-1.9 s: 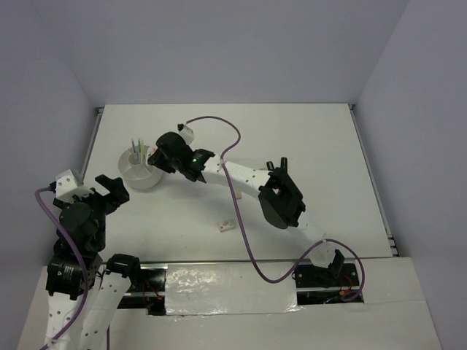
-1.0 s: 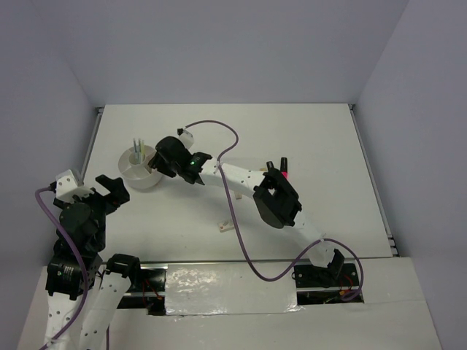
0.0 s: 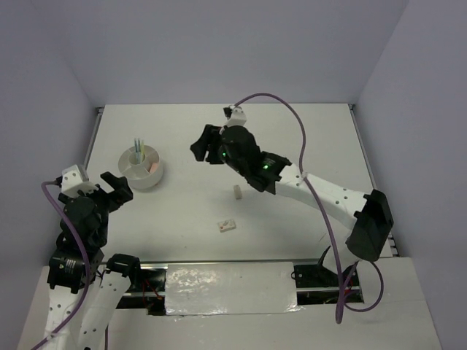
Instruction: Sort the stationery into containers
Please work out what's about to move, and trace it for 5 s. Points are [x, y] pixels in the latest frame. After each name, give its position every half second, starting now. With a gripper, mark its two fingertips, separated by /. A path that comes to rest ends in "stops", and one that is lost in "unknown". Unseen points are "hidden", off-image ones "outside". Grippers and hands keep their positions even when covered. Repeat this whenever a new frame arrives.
grey eraser: [237, 192] [237, 192] [237, 192] [237, 192] hidden [215, 201] [218, 200] [221, 200] [210, 187] [191, 166] hidden
robot's left gripper: [97, 188]/[123, 176] [120, 180]/[146, 174] [189, 182]/[213, 181] [172, 176]/[197, 171] [157, 184]/[182, 181] [181, 184]/[203, 182] [209, 189]/[223, 185] [213, 190]/[220, 188] [217, 191]/[218, 190] [193, 167]/[195, 167] [162, 136]/[163, 135]
robot's right gripper: [192, 147]/[207, 148] [239, 193]/[253, 191] [260, 201]/[277, 201] [238, 196]/[249, 194] [233, 190]/[241, 189] [231, 198]/[234, 197] [214, 196]/[218, 193] [216, 193]/[219, 190] [215, 195]/[218, 192] [215, 189]/[237, 177] [244, 190]/[266, 181]

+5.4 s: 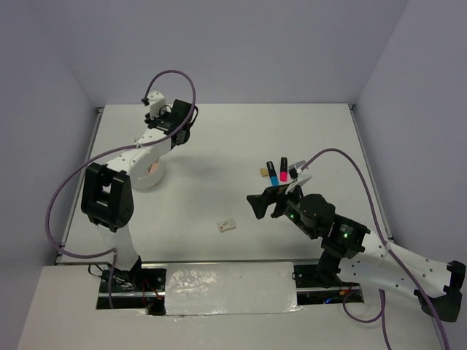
small yellow eraser: [263, 172] [263, 172] [263, 172] [263, 172] hidden hidden hidden [231, 176] [222, 179] [214, 183] [213, 181]
robot's left gripper: [151, 131]/[152, 130] [146, 136]/[147, 136] [142, 145]/[148, 142] [149, 133]/[162, 127] [171, 133]/[193, 125] [163, 165]/[186, 165] [164, 176]/[186, 177] [171, 174]/[192, 171] [191, 174]/[208, 169] [206, 177]/[216, 175] [212, 176]/[213, 175]
robot's right gripper: [248, 196]/[270, 187] [246, 198]/[267, 189] [244, 200]/[266, 190] [246, 193]/[268, 188] [252, 171]/[267, 170] [255, 175]/[268, 173] [259, 177]/[269, 175] [255, 178]/[259, 177] [222, 185]/[225, 182] [212, 187]/[216, 183] [207, 192]/[221, 175]

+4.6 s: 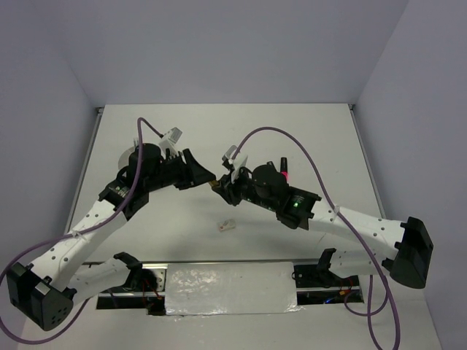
robot's left gripper: [208, 177]/[215, 176] [210, 174]/[212, 174] [175, 132]/[177, 132] [148, 136]/[150, 135] [143, 139]/[145, 139] [142, 142]/[147, 140] [141, 144]/[151, 140] [167, 123]/[191, 119] [133, 166]/[160, 165] [139, 184]/[165, 185] [141, 184]/[167, 185]
robot's right gripper: [213, 187]/[216, 183] [206, 192]/[223, 173] [226, 192]/[247, 178] [236, 199]/[256, 185] [234, 203]/[253, 188] [233, 203]/[253, 188] [233, 204]/[253, 188] [231, 211]/[252, 199] [227, 219]/[248, 209] [230, 235]/[238, 212] [226, 237]/[226, 215]

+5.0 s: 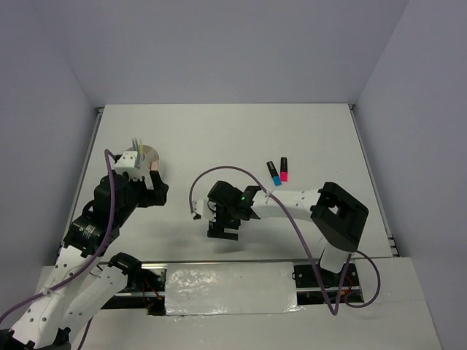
small white box with red mark: hidden hidden [211, 210] [200, 199] hidden [189, 192] hidden hidden hidden [125, 168] [125, 169]
robot's left gripper: [141, 184]/[167, 185] [142, 184]/[168, 185] [173, 195]/[189, 189] [185, 195]/[195, 187] [196, 195]/[197, 194] [168, 175]/[172, 173] [105, 156]/[108, 154] [112, 152]/[116, 150] [113, 158]/[124, 153] [96, 160]/[119, 147] [116, 185]/[138, 173]
robot's right gripper: [226, 237]/[226, 215] [227, 229]/[227, 222] [213, 216]/[216, 208] [200, 207]/[204, 199] [195, 204]/[199, 197] [209, 202]/[227, 184] [232, 197]/[251, 179] [237, 204]/[254, 185] [235, 208]/[251, 189] [243, 191]/[263, 179] [269, 182]/[282, 181]

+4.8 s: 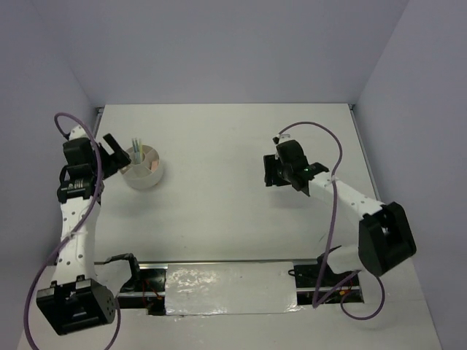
black highlighter with blue cap: hidden hidden [273, 173] [268, 175] [230, 178] [196, 177] [183, 179] hidden hidden hidden hidden
robot's left gripper: [104, 167]/[126, 155] [129, 180]/[151, 172] [133, 180]/[155, 173] [137, 180]/[158, 174] [170, 174]/[183, 167] [185, 174]/[193, 169] [182, 166]/[184, 165] [124, 157]/[127, 155] [110, 162]/[113, 160] [113, 159]/[115, 156] [113, 171]/[124, 158]
robot's right gripper: [266, 180]/[280, 178] [267, 176]/[278, 174] [271, 178]/[280, 176] [269, 180]/[275, 179] [216, 189]/[222, 185] [193, 189]/[199, 184] [186, 197]/[207, 180] [228, 191]/[251, 177] [245, 193]/[269, 181] stops

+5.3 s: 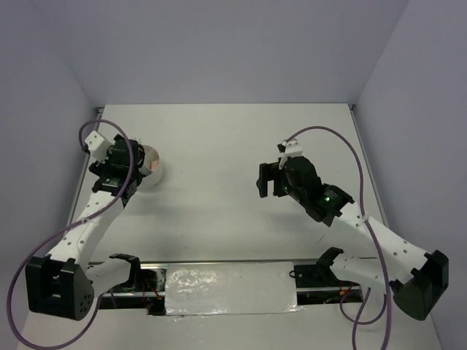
black highlighter with pink cap: hidden hidden [274, 170] [250, 171] [216, 182] [205, 186] [183, 180] [138, 169] [136, 168] [139, 171] [140, 174]
robot's left gripper: [113, 167]/[129, 149] [117, 162]/[142, 153] [134, 183]/[158, 178] [158, 176]/[176, 172] [192, 173]/[203, 170] [201, 175]/[202, 175] [166, 160]/[169, 159] [122, 162]/[125, 160] [120, 161]/[123, 159] [121, 165]/[125, 160] [120, 171]/[132, 157]
robot's right gripper: [258, 183]/[281, 177] [274, 180]/[294, 180] [279, 176]/[285, 176] [250, 184]/[255, 182] [220, 197]/[225, 192] [208, 201]/[213, 196] [218, 201]/[238, 185] [235, 209]/[255, 193] [237, 215]/[256, 199] [239, 217]/[258, 200] [240, 218]/[258, 201]

